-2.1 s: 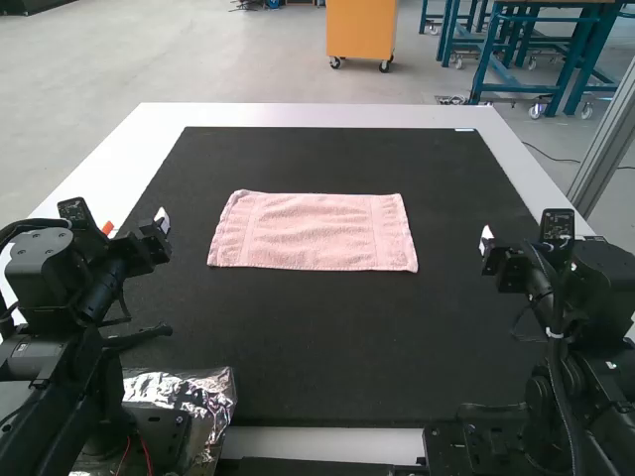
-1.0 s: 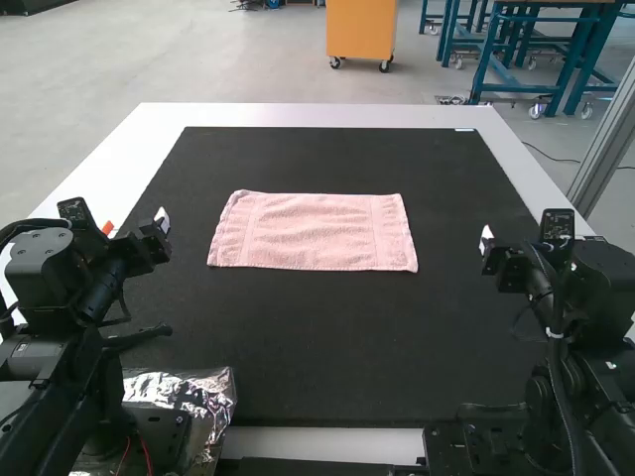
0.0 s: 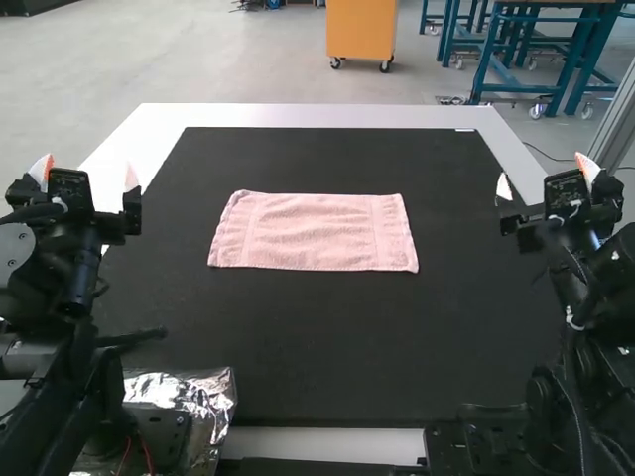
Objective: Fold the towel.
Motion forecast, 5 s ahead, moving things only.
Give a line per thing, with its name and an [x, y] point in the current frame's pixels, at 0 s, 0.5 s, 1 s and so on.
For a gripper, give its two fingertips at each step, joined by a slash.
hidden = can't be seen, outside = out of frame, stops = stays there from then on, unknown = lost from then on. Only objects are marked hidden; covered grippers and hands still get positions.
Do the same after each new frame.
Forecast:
robot's left gripper: [48, 166]/[124, 172] [111, 156]/[167, 160] [168, 200]/[209, 198] [183, 201]/[220, 199] [194, 201]/[229, 201] [206, 207]/[241, 208] [207, 209]/[240, 211] [230, 210]/[235, 210] [234, 208]/[234, 208] [231, 193]/[231, 193] [226, 199]/[226, 199]
robot's right gripper: [505, 179]/[575, 157] [466, 151]/[518, 142] [417, 201]/[455, 196] [396, 208]/[430, 202] [390, 210]/[422, 203] [388, 212]/[419, 205] [387, 210]/[418, 203] [399, 208]/[400, 208] [399, 204]/[399, 204] [412, 197]/[412, 197] [415, 196]/[415, 196]

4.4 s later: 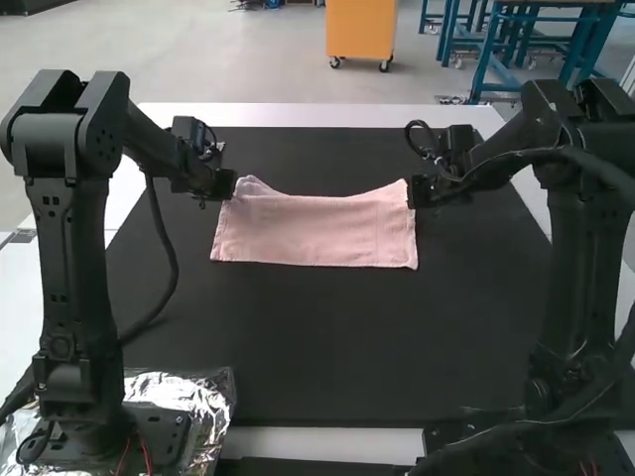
pink towel: [316, 227] [316, 231] [316, 235] [317, 240] [317, 244] [317, 249] [317, 249] [322, 248] [338, 242] [321, 242] [304, 242]
robot's left gripper: [231, 194]/[231, 194] [227, 199]/[227, 199] [222, 206]/[222, 206] [217, 226]/[217, 226] [202, 248]/[229, 246] [193, 251]/[229, 242] [195, 247]/[231, 236] [189, 221]/[227, 212] [189, 212]/[226, 204] [181, 203]/[220, 199] [171, 210]/[211, 207]
robot's right gripper: [409, 192]/[409, 192] [414, 196]/[414, 196] [417, 208]/[417, 208] [419, 233]/[419, 233] [407, 252]/[431, 250] [397, 247]/[430, 243] [394, 241]/[426, 237] [405, 242]/[406, 242] [425, 206]/[426, 206] [362, 216]/[362, 216] [302, 216]/[302, 216]

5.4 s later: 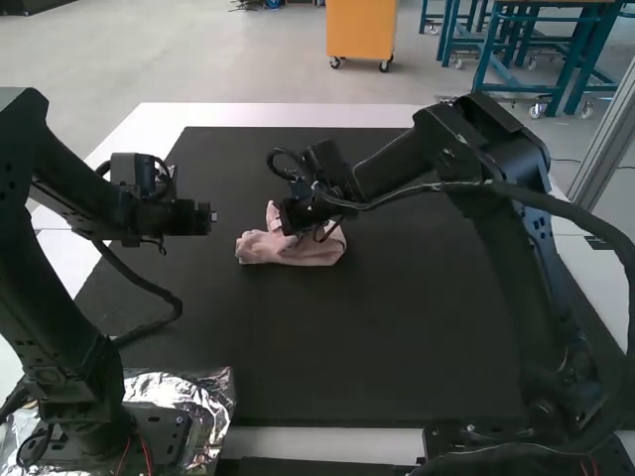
pink towel: [291, 242] [287, 242] [282, 242] stops
robot's left gripper: [171, 218]/[211, 215] [171, 225]/[212, 222] [170, 222]/[211, 219] [169, 222]/[210, 219] [168, 221]/[209, 218] [168, 221]/[209, 218] [166, 201]/[207, 198] [152, 130]/[198, 127] [117, 38]/[175, 38] outside/[61, 15] [49, 92]/[126, 102]
robot's right gripper: [274, 222]/[274, 222] [236, 232]/[253, 227] [226, 184]/[244, 179] [268, 183]/[268, 183] [269, 215]/[269, 215] [258, 236]/[258, 236] [264, 215]/[264, 215] [329, 10]/[368, 17] outside outside [595, 81]/outside

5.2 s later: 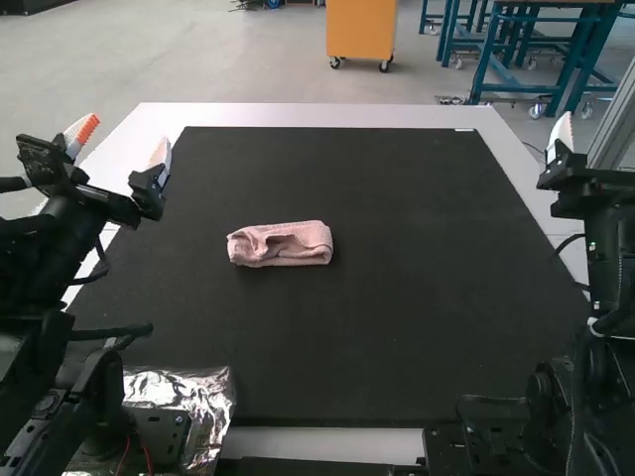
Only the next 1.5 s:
robot's left gripper: [93, 124]/[161, 140] [144, 182]/[199, 204] [139, 212]/[192, 224] [140, 217]/[192, 229]
robot's right gripper: [567, 116]/outside [514, 218]/[576, 222] [501, 228]/[561, 228] [499, 229]/[558, 228]

